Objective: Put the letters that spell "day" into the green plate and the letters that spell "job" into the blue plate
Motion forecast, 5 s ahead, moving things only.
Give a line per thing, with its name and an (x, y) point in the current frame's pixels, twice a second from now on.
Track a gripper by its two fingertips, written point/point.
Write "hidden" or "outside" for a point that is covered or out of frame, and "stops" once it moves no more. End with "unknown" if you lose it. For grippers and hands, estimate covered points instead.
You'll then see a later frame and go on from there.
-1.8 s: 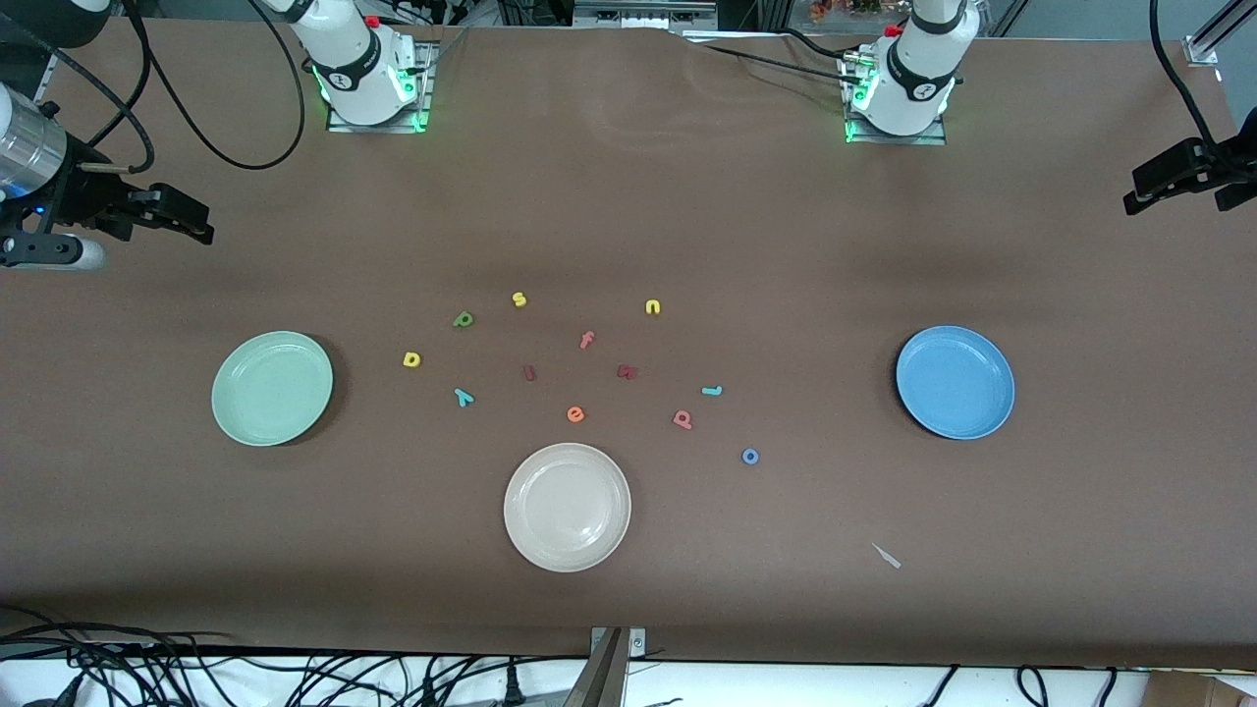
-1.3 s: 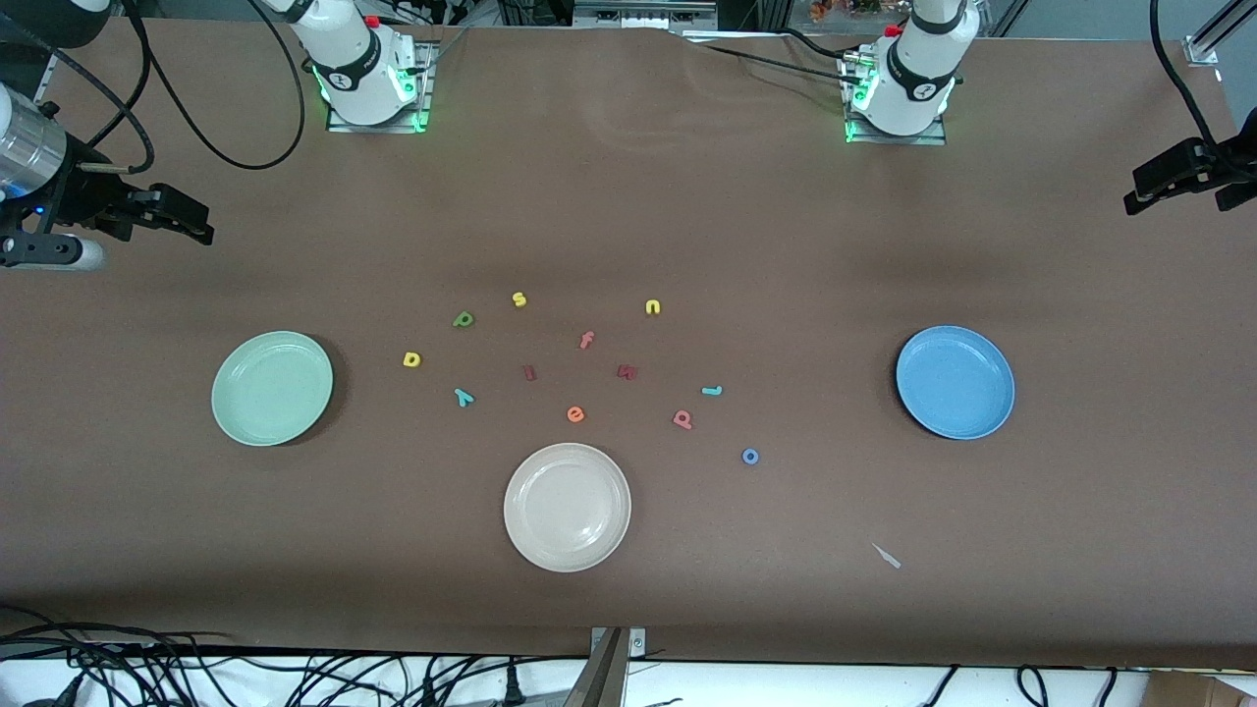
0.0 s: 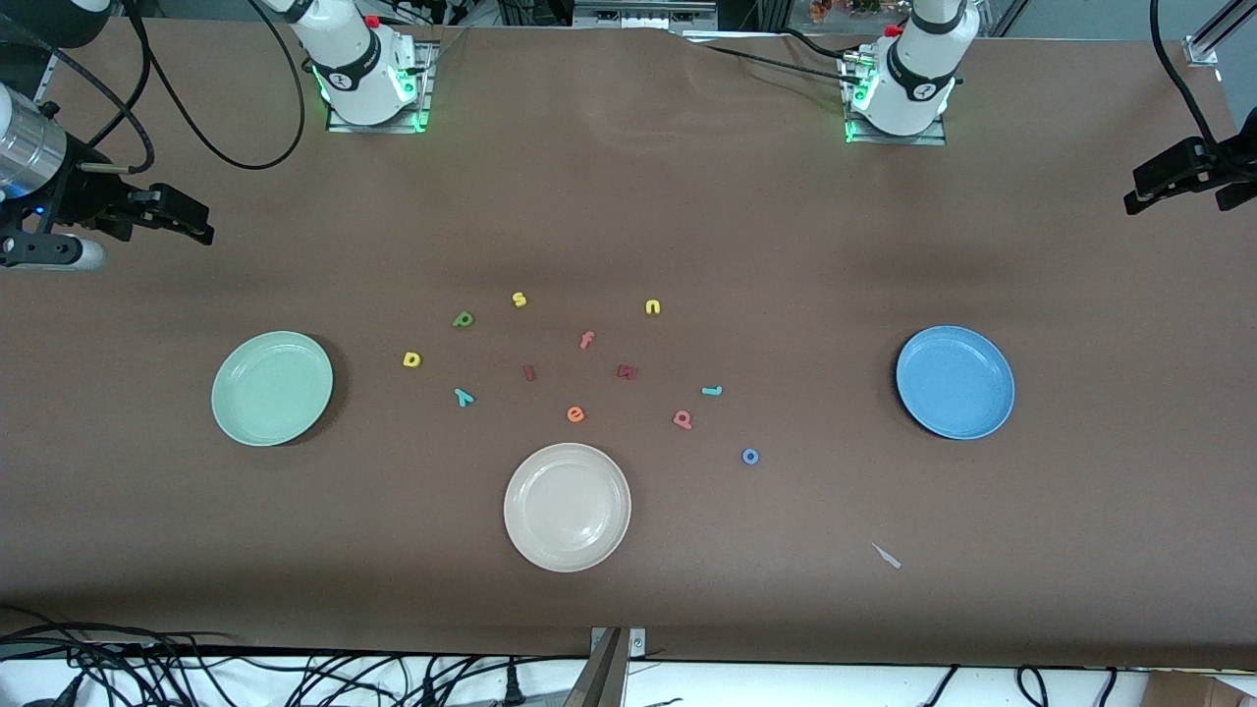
robot's left gripper: (1129, 205)/(1219, 199) (1128, 204)/(1220, 199) (1132, 197)/(1221, 190) (1126, 197)/(1215, 191) (1059, 183)/(1147, 186) (1088, 182)/(1177, 182) (1097, 196)/(1187, 195) (1071, 233)/(1155, 233) (1040, 235)/(1124, 239) (1007, 258)/(1083, 267) (934, 312)/(1005, 326)

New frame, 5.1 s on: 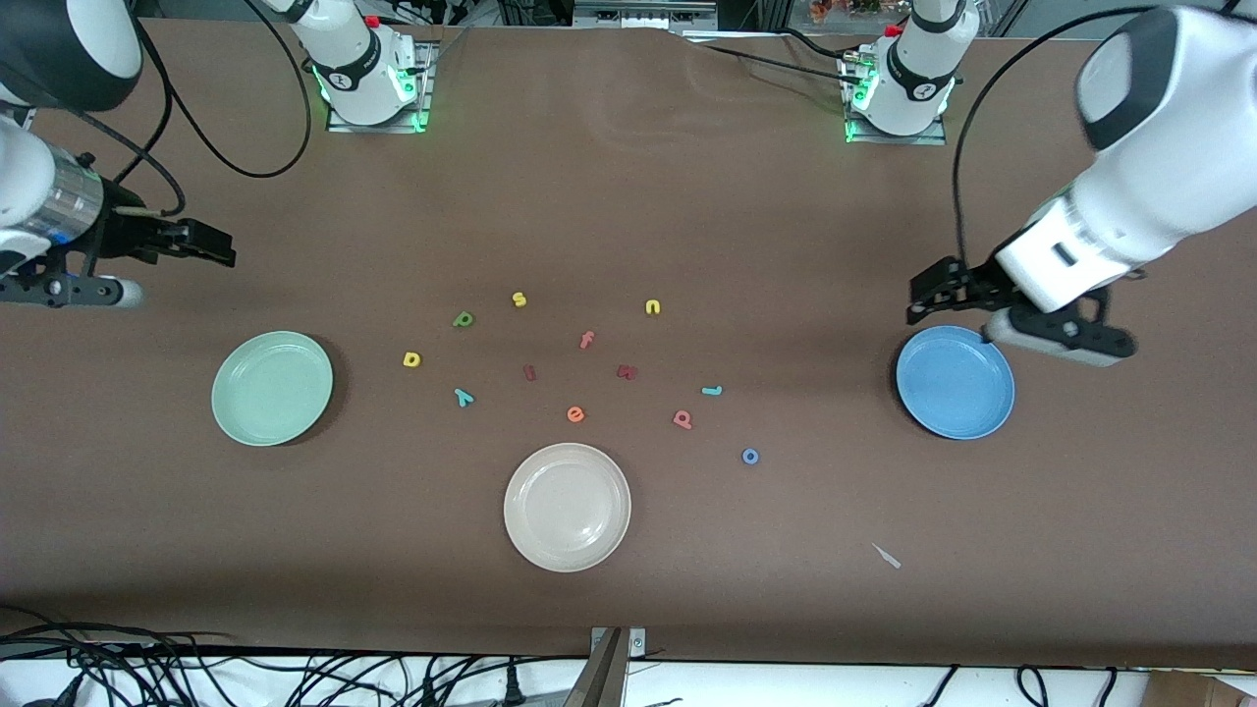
robot's left gripper: (904, 322)/(974, 336) (856, 340)/(917, 354) (801, 373)/(858, 387) (728, 380)/(781, 396) (693, 388)/(738, 403) (694, 386)/(742, 402) (702, 370)/(748, 385) (702, 368)/(745, 383) (702, 375)/(742, 388) (710, 382)/(729, 388) (717, 386)/(725, 388)
robot's right gripper: (161, 258)/(231, 261) (206, 291)/(273, 291) (297, 331)/(356, 331) (350, 346)/(403, 348) (380, 357)/(430, 361) (386, 357)/(431, 368) (390, 362)/(430, 372) (397, 363)/(426, 371) (402, 365)/(422, 370) stops

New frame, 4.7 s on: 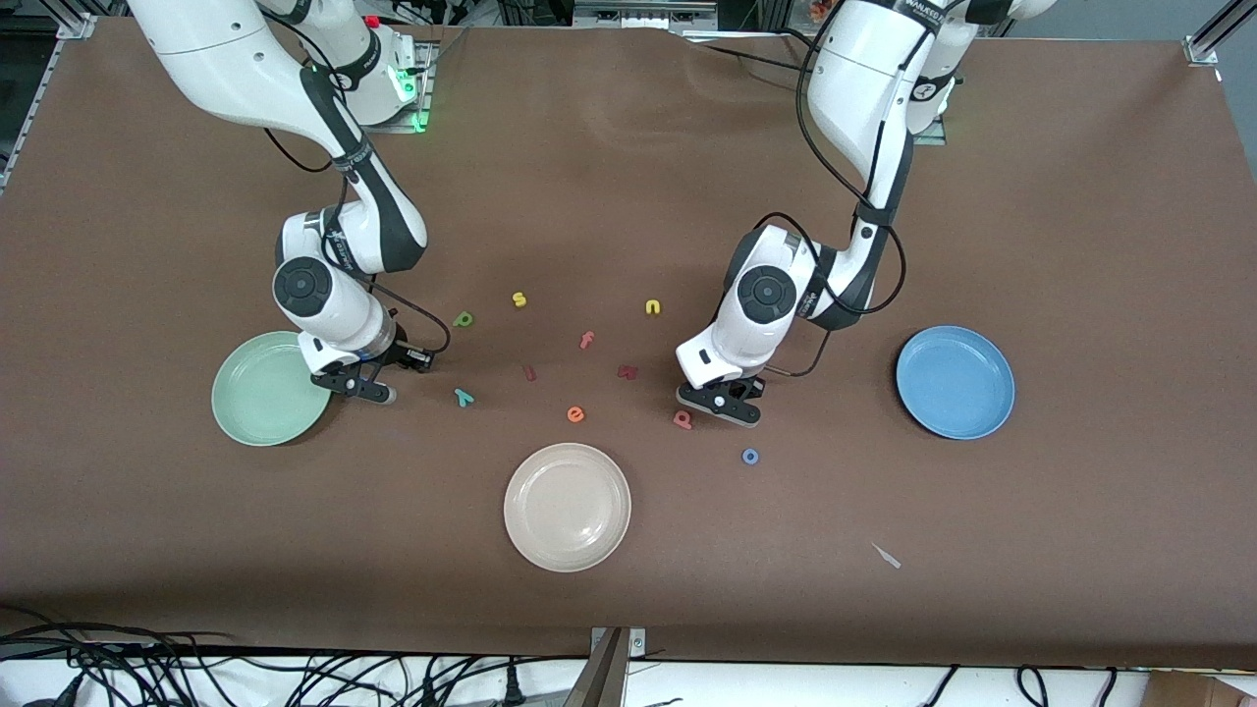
robot's left gripper: (716, 384)/(723, 387) (735, 395)/(743, 398) (864, 405)/(873, 409) (925, 375)/(933, 378) (921, 363)/(947, 375) (843, 376)/(869, 390) (708, 400)/(734, 410) (681, 414)/(706, 422) (670, 407)/(696, 414) stops
robot's right gripper: (406, 365)/(420, 369) (386, 365)/(401, 367) (314, 375)/(330, 374) (269, 384)/(288, 381) (287, 379)/(339, 376) (360, 350)/(410, 356) (404, 324)/(450, 338) (418, 317)/(463, 333) (443, 307)/(485, 326) stops

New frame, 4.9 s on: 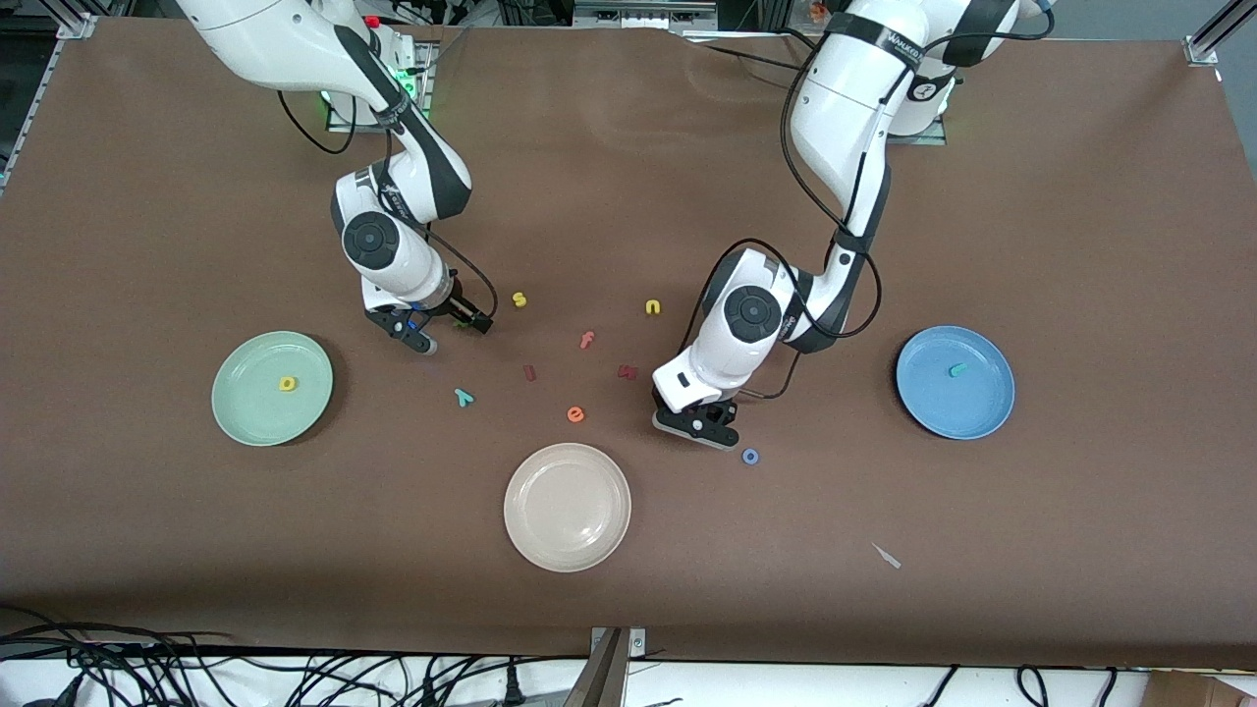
robot's left gripper: (678, 410)/(696, 415) (683, 412)/(690, 414) (796, 427)/(804, 429) (922, 378)/(929, 380) (911, 362)/(934, 371) (868, 377)/(896, 390) (777, 410)/(806, 422) (738, 431)/(767, 443) (738, 436)/(766, 448) (746, 443)/(765, 452) (760, 455)/(775, 461)
robot's right gripper: (444, 302)/(481, 326) (449, 306)/(479, 324) (449, 311)/(472, 325) (449, 312)/(470, 325) (451, 313)/(468, 324) (452, 315)/(466, 324) (454, 318)/(465, 325) (450, 320)/(462, 327) (404, 336)/(418, 342) (327, 354)/(343, 356) (273, 372)/(297, 372)

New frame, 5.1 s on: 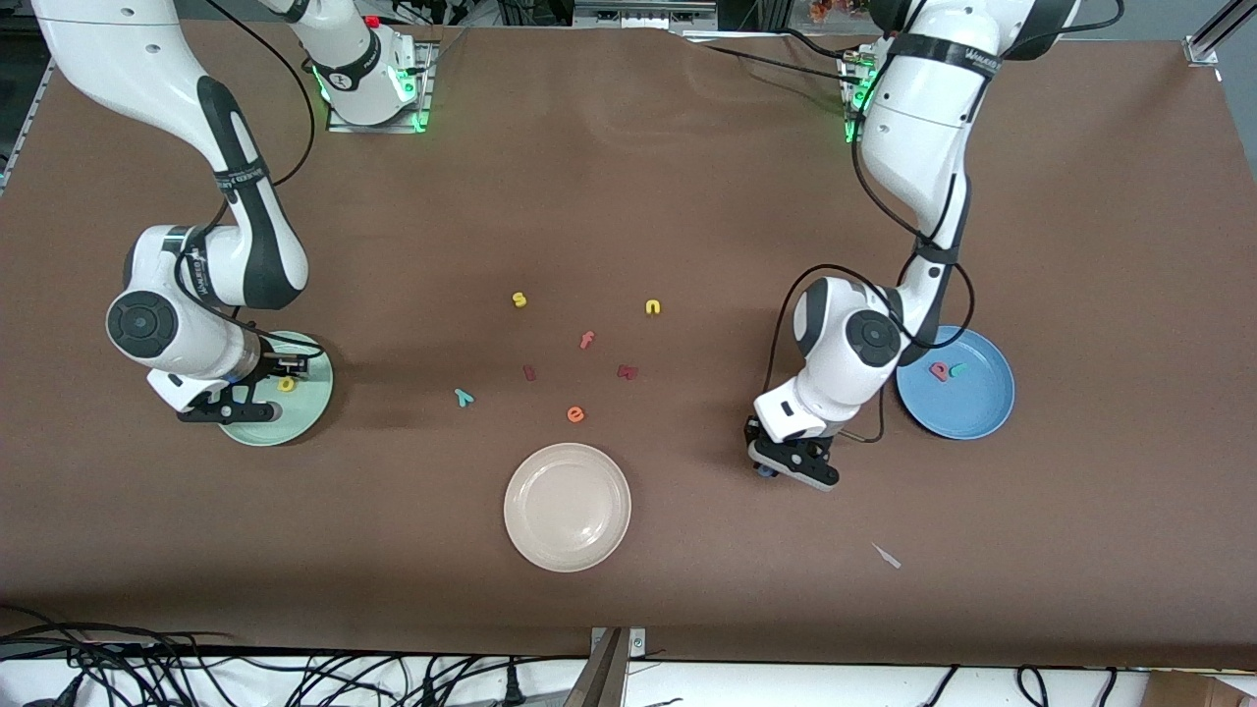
blue letter o: (764, 467) (845, 444) hidden (953, 355) stops
robot's left gripper: (764, 455)/(779, 461) (860, 414)/(875, 420) (932, 343)/(946, 349) (954, 332)/(979, 343) (963, 328)/(1010, 349) (1008, 352)/(1066, 379) (1048, 333)/(1120, 363) (1070, 251)/(1143, 286) (1055, 222)/(1135, 255) (1063, 208)/(1144, 241) (1079, 201)/(1165, 234)
robot's right gripper: (270, 374)/(299, 374) (291, 378)/(346, 372) (341, 375)/(396, 365) (377, 376)/(431, 362) (392, 392)/(443, 372) (429, 396)/(476, 371) (440, 405)/(481, 375) (443, 406)/(476, 379) (449, 406)/(472, 386) (456, 403)/(467, 393) (459, 401)/(465, 396)

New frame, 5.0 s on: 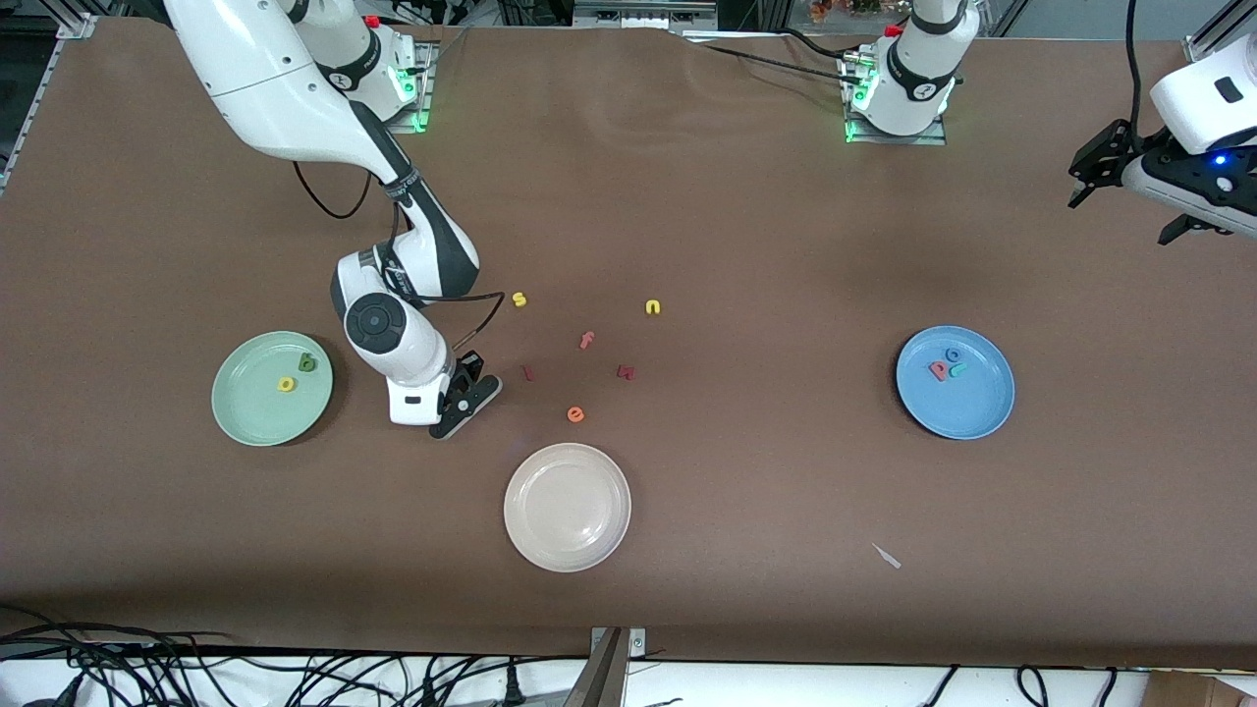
robot's left gripper: (1078, 202)/(1163, 234) (1090, 208)/(1180, 238) (1088, 218)/(1177, 249) (1089, 218)/(1178, 248) (1100, 215)/(1191, 244) (1112, 217)/(1204, 244) (1117, 220)/(1210, 247) (1119, 222)/(1212, 249) (1117, 225)/(1210, 252) (1089, 226)/(1179, 256) (1071, 225)/(1157, 258)
robot's right gripper: (459, 401)/(465, 396) (462, 402)/(468, 396) (451, 399)/(457, 394) (376, 384)/(383, 380) (304, 383)/(311, 379) (268, 380)/(286, 374) (251, 386)/(305, 368) (248, 388)/(304, 369) (271, 374)/(331, 361) (286, 318)/(351, 311) (200, 263)/(274, 255)

